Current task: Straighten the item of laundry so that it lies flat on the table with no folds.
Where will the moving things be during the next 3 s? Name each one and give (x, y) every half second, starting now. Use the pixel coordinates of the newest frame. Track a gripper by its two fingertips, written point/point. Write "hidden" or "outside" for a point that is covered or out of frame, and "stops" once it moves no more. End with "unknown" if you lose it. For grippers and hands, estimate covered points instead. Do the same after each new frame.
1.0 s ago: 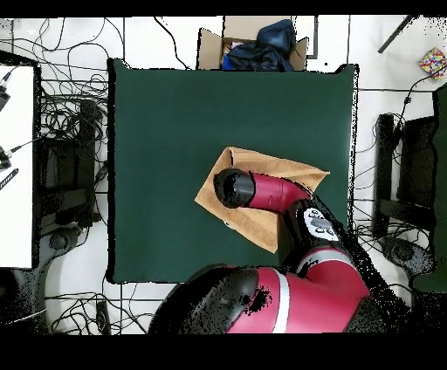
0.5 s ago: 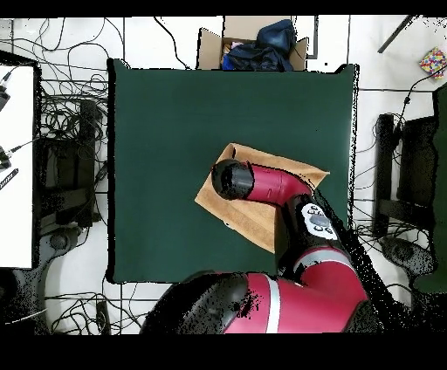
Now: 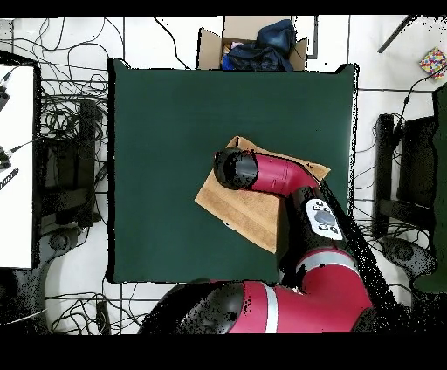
gripper: (226, 157)/(238, 156) (228, 150)/(240, 149) (229, 148)/(240, 147) (231, 144)/(244, 143) (244, 128)/(258, 127) (242, 128)/(257, 126) (245, 122)/(260, 121)

